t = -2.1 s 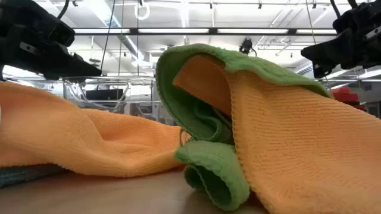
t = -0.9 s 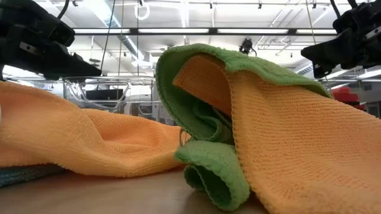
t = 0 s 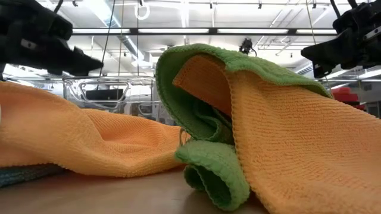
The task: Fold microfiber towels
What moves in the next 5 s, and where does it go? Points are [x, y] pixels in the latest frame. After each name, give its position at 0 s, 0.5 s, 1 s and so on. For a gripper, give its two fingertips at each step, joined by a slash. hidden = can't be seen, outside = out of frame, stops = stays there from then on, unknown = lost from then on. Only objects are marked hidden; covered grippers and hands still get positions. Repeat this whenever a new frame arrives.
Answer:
robot's left gripper: [104, 65]/[99, 63] [107, 31]/[103, 26] [108, 24]/[104, 16] [112, 26]/[109, 19] [112, 30]/[110, 24] [108, 7]/[105, 1] outside outside outside outside outside
robot's right gripper: [301, 55]/[299, 56] [301, 55]/[299, 56] [301, 55]/[299, 56] [295, 39]/[294, 42] [292, 40]/[292, 44] [289, 48]/[289, 51] [286, 49]/[285, 52] [284, 37]/[284, 40] [274, 3]/[273, 6] outside outside

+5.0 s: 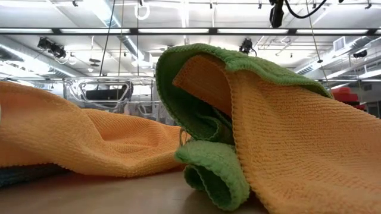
blue microfiber towel: [29, 166] [29, 166] [29, 166] [29, 166] [29, 166] [29, 166] [29, 166] [29, 166] [27, 158] [23, 135] [28, 111]
robot's left gripper: outside outside outside outside outside outside [10, 115]/outside [1, 135]/outside outside outside outside
robot's right gripper: outside outside outside outside/[241, 2] outside/[241, 3] outside/[241, 3] outside/[241, 3] [241, 0]/[241, 4] [241, 1]/[241, 4] [241, 1]/[241, 4] [241, 9]/[241, 11]

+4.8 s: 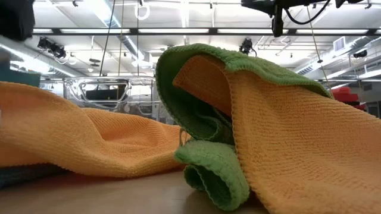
blue microfiber towel: [21, 122] [38, 95] [56, 68] [66, 42] [45, 21] [170, 31] [183, 34] [238, 35] [269, 38] [262, 45] [255, 47]
orange microfiber towel: [77, 134] [77, 139] [77, 143] [76, 146] stops
robot's left gripper: outside outside outside outside outside outside outside outside outside outside [249, 4]/[250, 2]
robot's right gripper: [241, 5]/[241, 8] [241, 6]/[241, 9] [240, 0]/[241, 3] outside outside outside outside outside outside outside outside

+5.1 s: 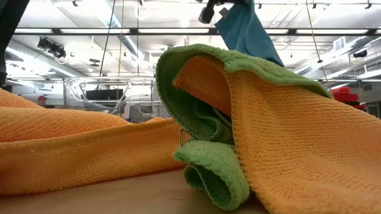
blue microfiber towel: [253, 48] [244, 46] [241, 46] [241, 46] [242, 45] [242, 44] [244, 44] [246, 44] [279, 50] [305, 61] [284, 48]
robot's left gripper: [249, 4]/[250, 2] [245, 4]/[246, 2] [244, 5]/[245, 3] [244, 5]/[245, 3] [242, 4]/[242, 3] outside outside outside [256, 2]/outside [241, 16]/[248, 6] [236, 26]/[250, 8]
robot's right gripper: outside outside outside outside/[264, 2] [246, 10]/[256, 13] [242, 14]/[249, 17] [241, 16]/[245, 18] [261, 19]/[261, 19] [307, 19]/[306, 20] [309, 22]/[308, 23] [285, 8]/[284, 9]

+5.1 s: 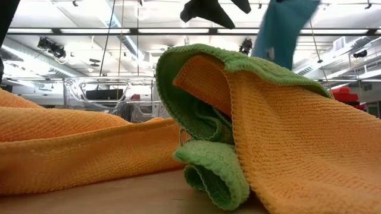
blue microfiber towel: [280, 45] [257, 42] [255, 42] [254, 42] [255, 40] [257, 38] [252, 34] stops
robot's left gripper: [234, 26]/[250, 9] [223, 17]/[243, 7] [222, 18]/[241, 10] [221, 22]/[233, 18] [228, 26]/[230, 26] [232, 5]/[233, 4] outside outside outside outside outside
robot's right gripper: outside/[277, 0] outside outside outside outside outside outside outside outside outside outside

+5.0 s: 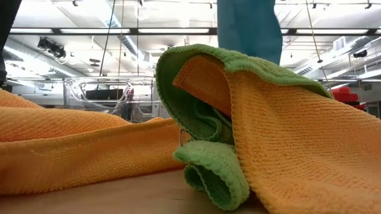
blue microfiber towel: [249, 33] [259, 36] [272, 38] [288, 41] [296, 45] [277, 54] [262, 58] [277, 77] [291, 83] [293, 81] [294, 75]
robot's left gripper: outside outside outside outside outside outside outside outside [216, 7]/[218, 1] [210, 17]/[212, 7] outside
robot's right gripper: outside outside outside outside outside outside [291, 23]/[290, 23] [289, 49]/[289, 49] [286, 51]/[286, 51] [296, 49]/[295, 49] [285, 40]/[284, 41]

